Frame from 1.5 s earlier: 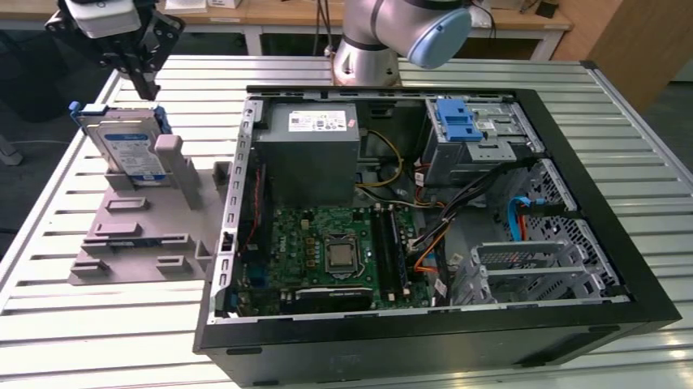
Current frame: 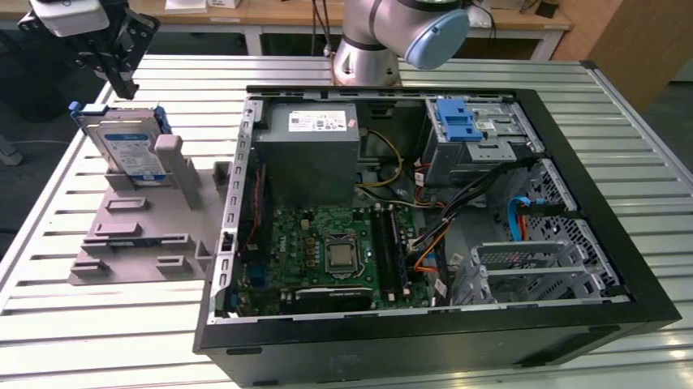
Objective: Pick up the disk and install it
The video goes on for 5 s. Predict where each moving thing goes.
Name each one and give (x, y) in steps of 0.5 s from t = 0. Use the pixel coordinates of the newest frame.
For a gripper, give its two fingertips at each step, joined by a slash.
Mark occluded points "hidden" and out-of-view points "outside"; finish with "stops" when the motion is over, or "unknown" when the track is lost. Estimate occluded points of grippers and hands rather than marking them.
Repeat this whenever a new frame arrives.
gripper: (133, 95)/(132, 95) (127, 93)/(126, 92) (120, 92)/(120, 92) (113, 94)/(113, 94) (105, 93)/(105, 93) (101, 91)/(100, 91) (94, 90)/(94, 90) (88, 90)/(88, 90) stops

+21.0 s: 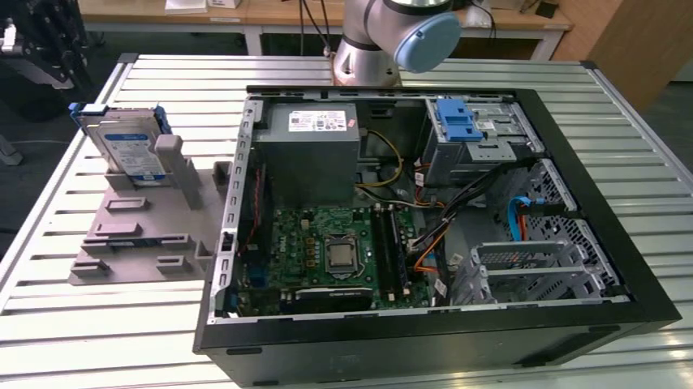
gripper: (89, 91)/(83, 100) (95, 86)/(84, 106) (97, 89)/(84, 112) (99, 94)/(86, 117) (99, 95)/(86, 118) (100, 97)/(87, 121) (102, 102)/(90, 125) (104, 106)/(92, 129) stops

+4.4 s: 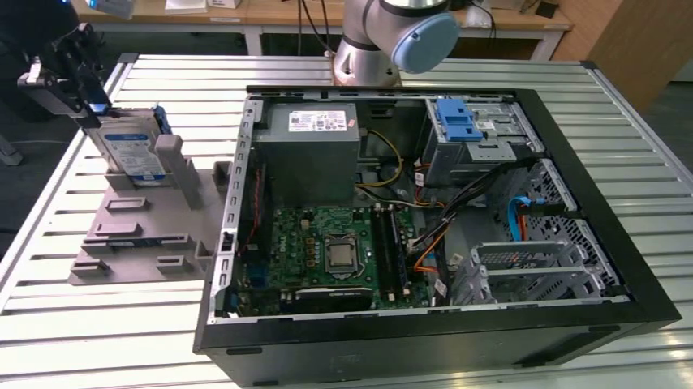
gripper: (105, 108)/(95, 127) (105, 110)/(95, 129) (106, 112)/(96, 131) (106, 112)/(96, 131) (108, 114)/(98, 133) (110, 118)/(101, 137) (111, 120)/(102, 139) stops

